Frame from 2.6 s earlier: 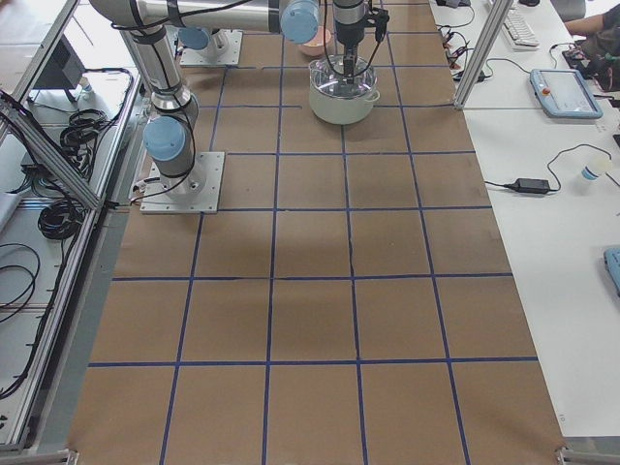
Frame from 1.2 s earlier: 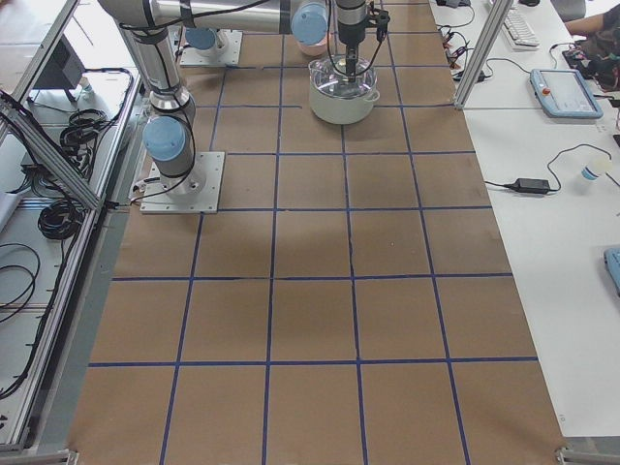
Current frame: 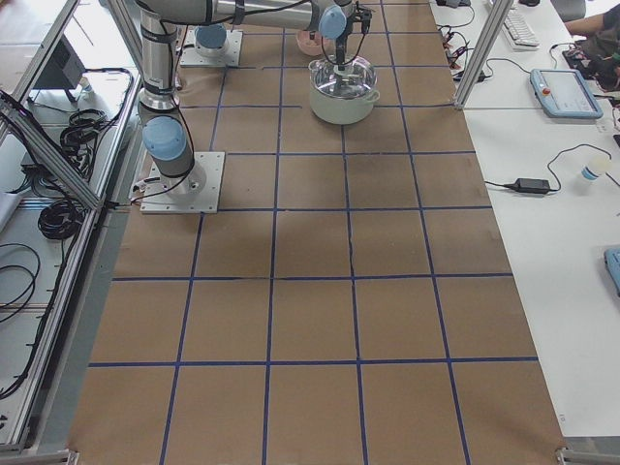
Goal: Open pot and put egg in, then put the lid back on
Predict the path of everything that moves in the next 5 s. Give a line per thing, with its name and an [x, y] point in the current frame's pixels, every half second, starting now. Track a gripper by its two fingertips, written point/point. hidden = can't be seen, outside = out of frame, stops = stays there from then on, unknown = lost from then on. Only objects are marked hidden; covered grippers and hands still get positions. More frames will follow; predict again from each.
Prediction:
glass pot lid: [343, 77] [343, 77] [343, 77] [347, 79] [352, 82] [356, 85] [357, 88] stops
robot gripper: [340, 69]/[340, 63] [341, 70]/[341, 65] [343, 71]/[343, 66] [347, 74]/[347, 70] [352, 77]/[352, 73] [356, 80]/[356, 76] [356, 83]/[356, 79] stops

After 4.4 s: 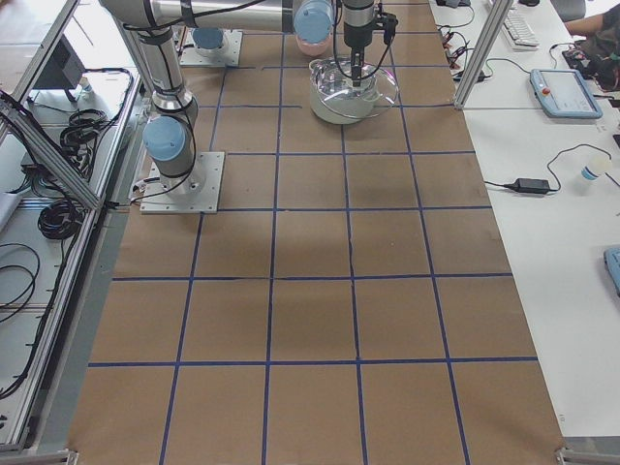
glass pot lid: [357, 91] [357, 93] [357, 93] [357, 94] [355, 89] [353, 81] [350, 74] [344, 69] [339, 66] [339, 69] [341, 72]
robot gripper: [356, 85]/[356, 81] [356, 87]/[356, 83] [356, 88]/[356, 84] [356, 88]/[356, 84] [354, 84]/[354, 80] [352, 78]/[352, 74] [349, 71]/[349, 67] [343, 65]/[343, 61] [339, 62]/[339, 58] [339, 66]/[339, 62] [341, 67]/[341, 64]

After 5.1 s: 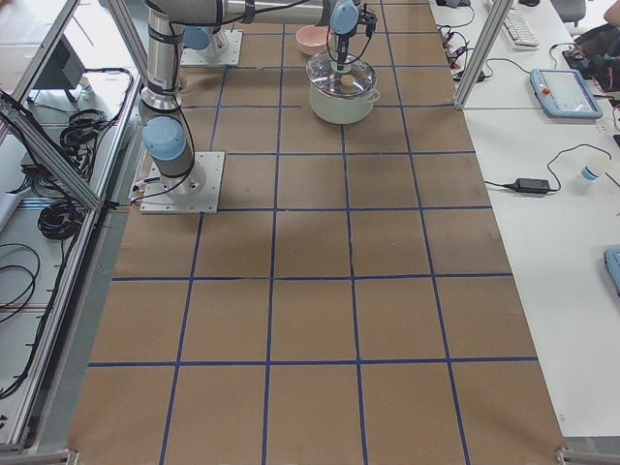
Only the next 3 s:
robot gripper: [341, 68]/[341, 64] [341, 68]/[341, 64] [342, 69]/[342, 65] [343, 70]/[343, 66] [345, 73]/[345, 68] [347, 77]/[347, 71] [349, 80]/[349, 75]

